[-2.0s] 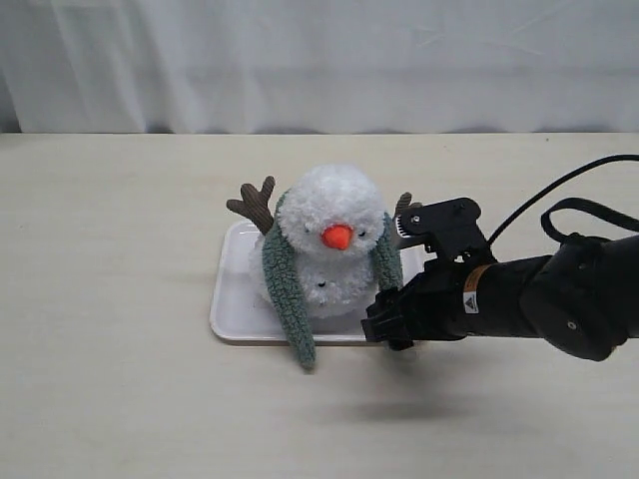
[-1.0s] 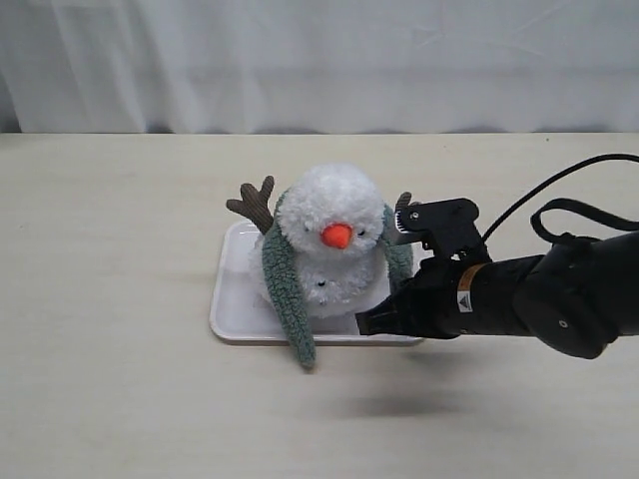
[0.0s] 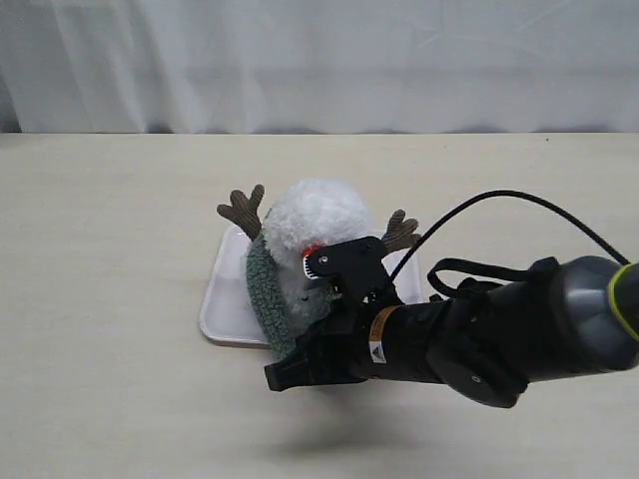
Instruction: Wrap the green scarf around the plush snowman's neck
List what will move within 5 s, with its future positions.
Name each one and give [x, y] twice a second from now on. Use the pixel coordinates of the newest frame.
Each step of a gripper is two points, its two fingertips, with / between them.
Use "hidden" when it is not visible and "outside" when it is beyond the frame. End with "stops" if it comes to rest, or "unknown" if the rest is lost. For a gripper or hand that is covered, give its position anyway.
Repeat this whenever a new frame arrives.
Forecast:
green scarf: [303, 292] [301, 294] [305, 291] [308, 288] [316, 287] [316, 291] [316, 297] stops
robot's right gripper: [302, 347]/[306, 346] [267, 337]/[312, 320] [242, 354]/[293, 333] [262, 346]/[268, 344] [308, 368]/[312, 366] [306, 361]/[321, 352] [315, 382]/[364, 355] [275, 436]/[328, 401] [316, 387]/[371, 347] [373, 325]/[422, 292] [379, 318]/[382, 315]

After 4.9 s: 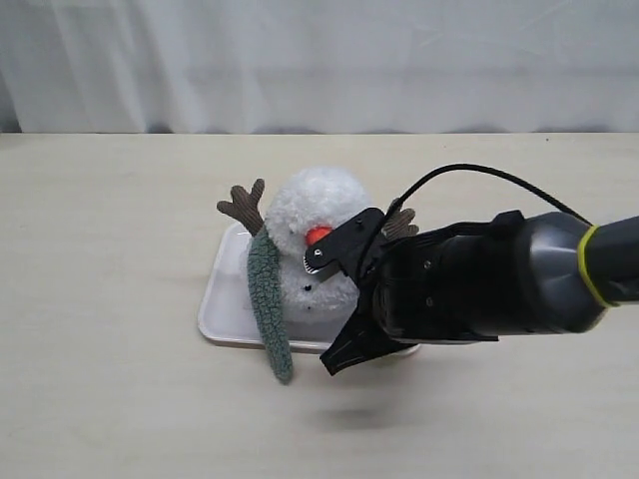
green scarf: [316, 297] [305, 300] [294, 306] [293, 306] [297, 305] stops
white plush snowman: [316, 245] [313, 252] [305, 260] [305, 260] stops
white tray: [313, 289] [313, 289] [305, 298] stops
robot's right gripper: [383, 320]/[388, 317] [320, 329]/[324, 327] [297, 354]/[301, 352] [294, 360]/[299, 358] [297, 375]/[342, 353] [191, 451]/[243, 396] [363, 211]/[368, 205] outside outside outside outside

